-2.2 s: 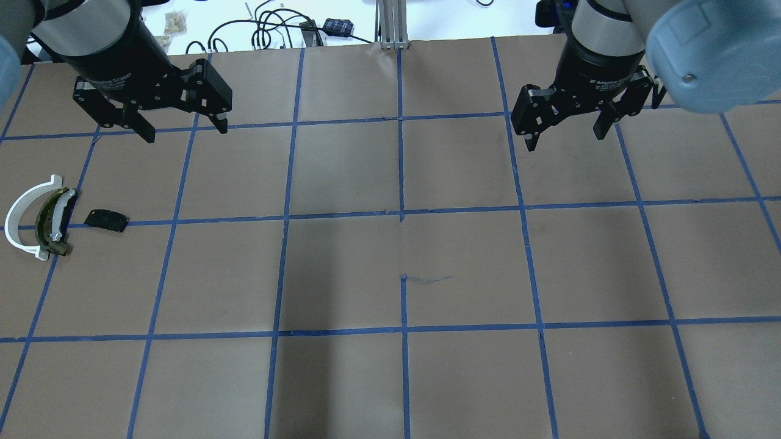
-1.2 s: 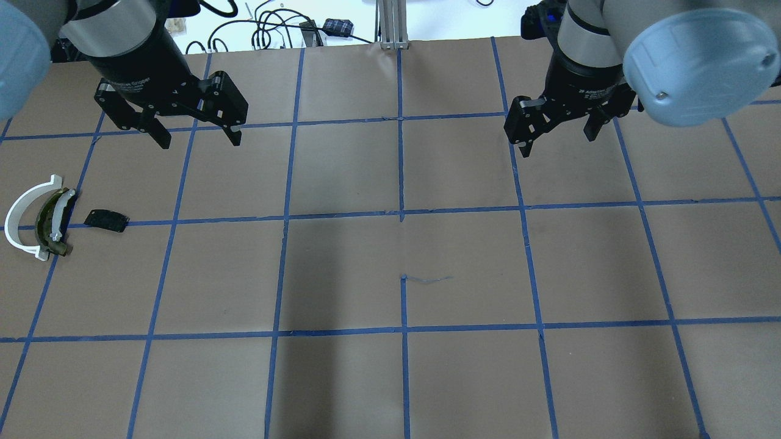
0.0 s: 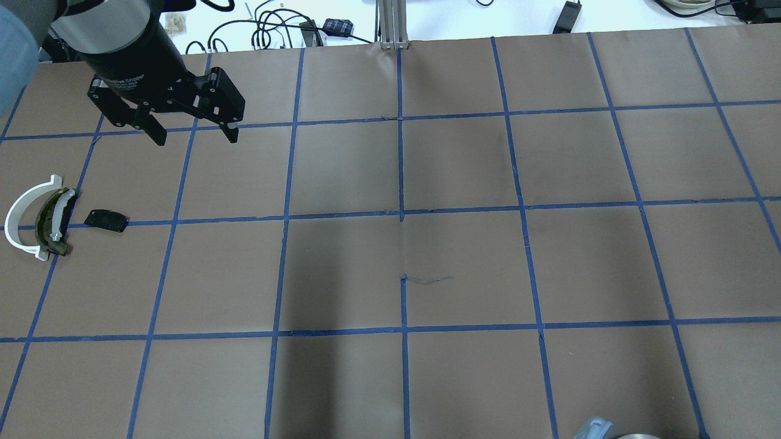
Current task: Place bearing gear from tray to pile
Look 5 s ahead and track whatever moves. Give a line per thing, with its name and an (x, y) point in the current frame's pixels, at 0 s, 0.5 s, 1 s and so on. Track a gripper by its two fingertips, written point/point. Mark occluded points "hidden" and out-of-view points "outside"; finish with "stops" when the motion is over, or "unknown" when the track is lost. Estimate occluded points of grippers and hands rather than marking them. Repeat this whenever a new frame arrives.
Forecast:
robot's right gripper: outside outside outside outside outside outside outside outside (732, 168)/(741, 161) (561, 172)/(571, 168) (434, 216)/(445, 215)

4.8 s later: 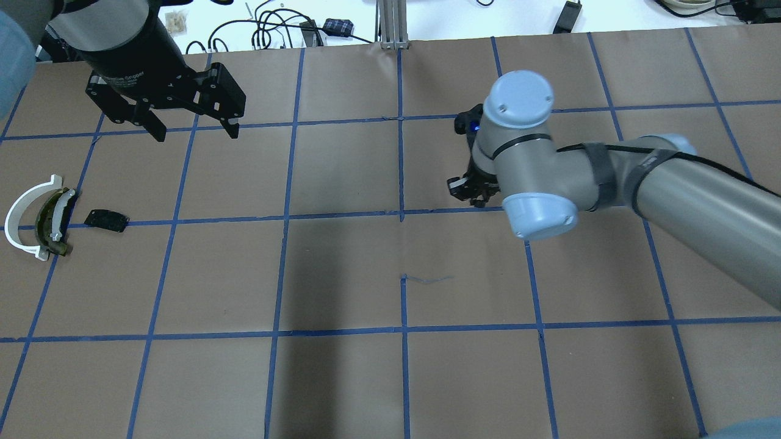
small black bearing gear: (478, 204) (413, 231) (408, 241) stops
robot's left gripper: (167, 137)/(233, 133) (161, 136)/(227, 138) (165, 141)/(230, 142) (195, 155)/(255, 154) (294, 175)/(344, 168) (365, 208)/(412, 202) (377, 233)/(421, 230) (381, 242)/(423, 239) (388, 246)/(425, 243) (395, 248)/(420, 246) (402, 241)/(413, 240)
robot's right gripper: (475, 201)/(486, 199) (403, 230)/(414, 230) (447, 210)/(482, 211) (665, 200)/(716, 192) outside outside outside outside outside outside (779, 167)/outside

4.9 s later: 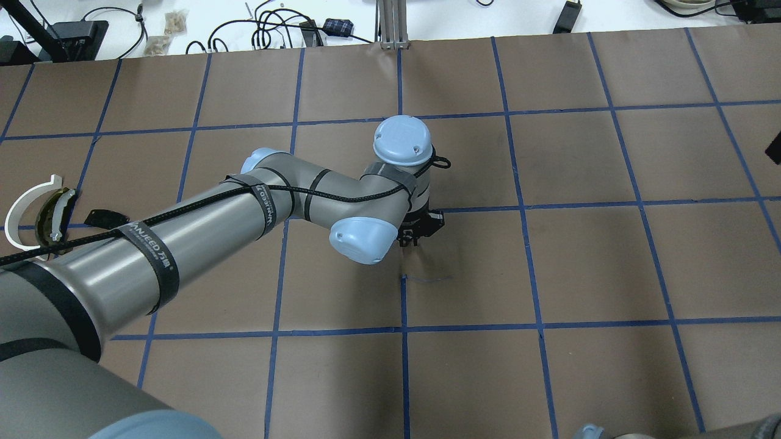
small black bearing gear: (408, 241) (355, 217) (223, 205) (157, 241) (102, 272) (115, 270) (115, 270) (115, 270) hidden hidden hidden
robot's left gripper: (403, 242)/(413, 241) (357, 215)/(368, 214) (213, 209)/(224, 208) (119, 259)/(130, 258) (99, 275)/(109, 274) (82, 258)/(109, 256) (149, 224)/(193, 219) (265, 203)/(309, 192) (348, 188)/(390, 174) (379, 195)/(418, 179) (378, 218)/(415, 205)
robot's right gripper: outside (716, 170)/(734, 168) (585, 172)/(603, 172) (438, 203)/(453, 203) (399, 214)/(414, 215) (426, 173)/(467, 173) (477, 150)/(538, 147) (543, 140)/(611, 132) (550, 169)/(614, 162) (551, 161)/(616, 154) (547, 161)/(611, 153)

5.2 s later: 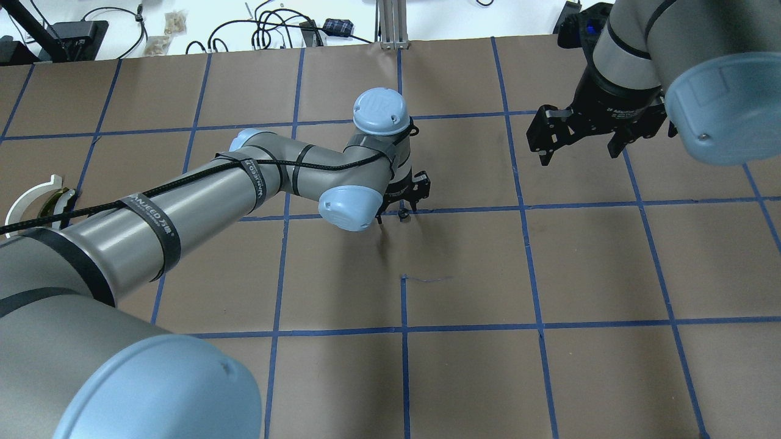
small black bearing gear: (404, 215) (402, 215) (398, 215) (394, 216) (285, 206) (162, 231) (115, 260) (118, 264) (128, 261) stops
robot's left gripper: (379, 219)/(412, 207) (382, 218)/(407, 209) (386, 220)/(403, 213) (386, 216)/(396, 213) (289, 206)/(301, 205) (155, 226)/(167, 227) (102, 269)/(113, 269) (120, 264)/(130, 265) (125, 260)/(136, 261) (124, 261)/(138, 262) (113, 239)/(153, 235)
robot's right gripper: (546, 160)/(610, 153) (549, 157)/(613, 150) (551, 158)/(615, 151) (551, 141)/(618, 138) (551, 130)/(620, 133) (550, 134)/(619, 136) stops

